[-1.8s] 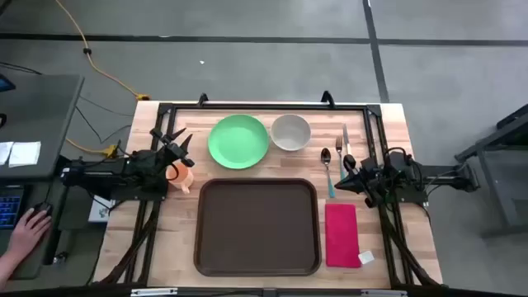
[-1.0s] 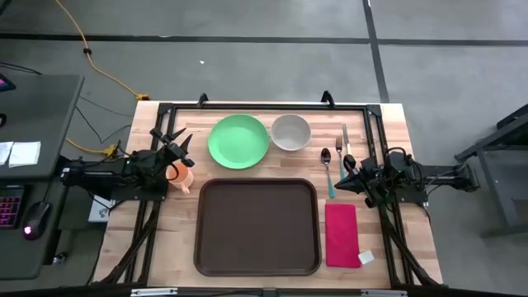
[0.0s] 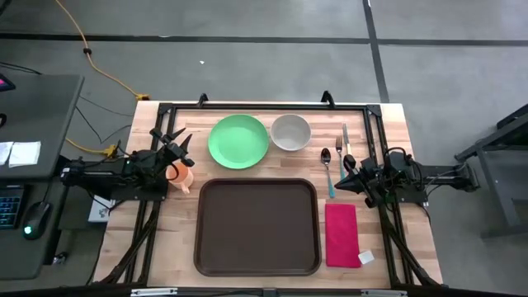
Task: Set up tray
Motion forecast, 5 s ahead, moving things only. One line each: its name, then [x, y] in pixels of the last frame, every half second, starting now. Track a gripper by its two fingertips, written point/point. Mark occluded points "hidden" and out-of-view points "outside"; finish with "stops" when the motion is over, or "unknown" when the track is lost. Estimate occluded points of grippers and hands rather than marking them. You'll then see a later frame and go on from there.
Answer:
robot's left gripper: [186, 128]/[193, 135] [194, 133]/[200, 141] [199, 138]/[204, 148] [200, 139]/[204, 148] [205, 152]/[207, 162] [206, 154]/[208, 164] [206, 154]/[208, 164] [203, 158]/[203, 168] [183, 149]/[183, 160] [190, 157]/[188, 168] [190, 156]/[188, 167]
robot's right gripper: [336, 187]/[336, 187] [334, 179]/[334, 179] [336, 150]/[336, 150] [344, 144]/[344, 144] [352, 147]/[352, 147] [348, 150]/[348, 150] [328, 153]/[328, 153] [313, 156]/[313, 156] [313, 154]/[313, 154] [313, 148]/[313, 148] [314, 148]/[314, 148]

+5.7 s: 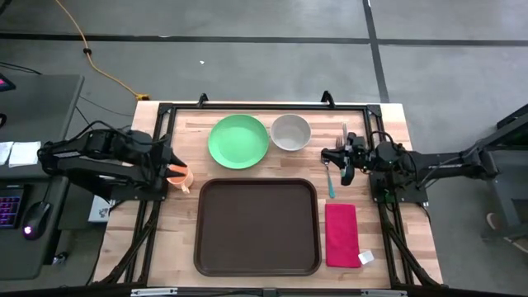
robot's left gripper: [188, 167]/[186, 176] [178, 177]/[177, 185] [169, 180]/[168, 188] [168, 173]/[165, 183] [177, 172]/[173, 181] [181, 175]/[178, 184] [180, 176]/[176, 185] [180, 176]/[177, 185] [180, 179]/[177, 188] stops

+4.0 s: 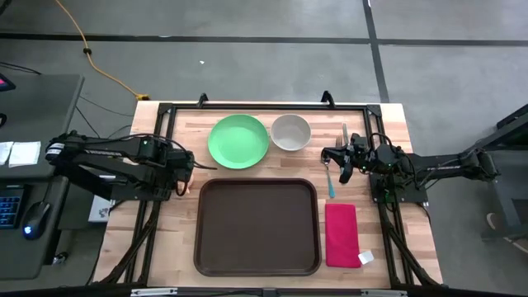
robot's left gripper: [180, 179]/[177, 188] [178, 179]/[176, 186] [178, 181]/[176, 187] [178, 180]/[177, 187] [180, 178]/[179, 185] [182, 196]/[182, 202] [185, 205]/[188, 211] [188, 205]/[193, 209] [186, 204]/[190, 209] [187, 200]/[192, 206] [184, 191]/[189, 195]
robot's right gripper: [323, 150]/[323, 150] [323, 150]/[323, 150] [322, 152]/[322, 152] [322, 152]/[322, 152] [322, 152]/[322, 152] [322, 152]/[322, 152] [322, 152]/[322, 152] [322, 155]/[322, 155] [321, 159]/[321, 159] stops

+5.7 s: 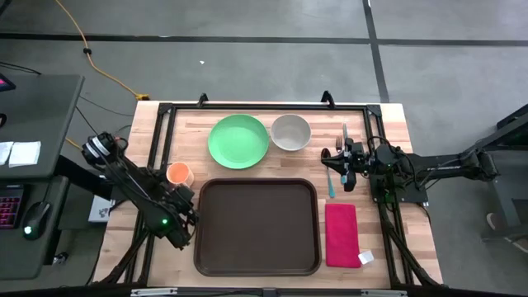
peach mug: [181, 176] [181, 176] [182, 176] [182, 176] [181, 175] [180, 173] [180, 173] [182, 170] [183, 169] [192, 173] [211, 184]
robot's left gripper: [187, 193]/[192, 197] [189, 189]/[194, 193] [191, 189]/[196, 193] [191, 187]/[196, 192] [192, 185]/[197, 190] [194, 185]/[196, 187] [195, 185]/[197, 187] [195, 184]/[197, 186] [197, 183]/[198, 185] [207, 188]/[208, 189] [223, 203]/[224, 205]

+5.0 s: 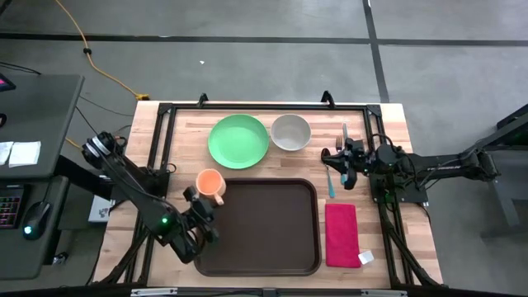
peach mug: [211, 184] [214, 188] [216, 190] [216, 193] [218, 196] stops
robot's left gripper: [223, 203]/[224, 205] [226, 209]/[227, 211] [225, 209]/[226, 210] [228, 212]/[228, 214] [229, 214]/[230, 215] [229, 215]/[230, 216] [228, 216]/[228, 217] stops

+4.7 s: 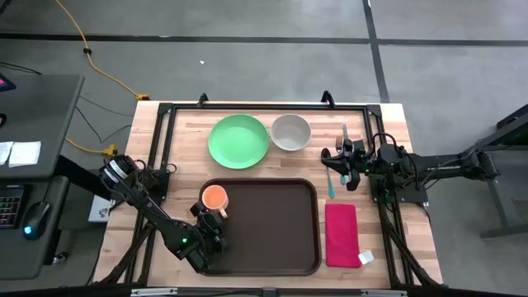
robot's left gripper: [225, 215]/[227, 219] [223, 215]/[225, 218] [219, 222]/[221, 226] [214, 230]/[216, 235] [208, 231]/[210, 236] [201, 228]/[202, 233] [196, 220]/[197, 225] [193, 200]/[194, 204] [192, 194]/[194, 199] [189, 189]/[191, 194] [186, 187]/[187, 192]
robot's right gripper: [321, 162]/[321, 162] [321, 162]/[321, 162] [321, 161]/[321, 161] [322, 160]/[322, 160] [322, 160]/[322, 160] [322, 161]/[322, 161] [322, 160]/[322, 160] [322, 159]/[322, 159] [323, 159]/[323, 159] [323, 156]/[323, 156] [320, 144]/[320, 144]

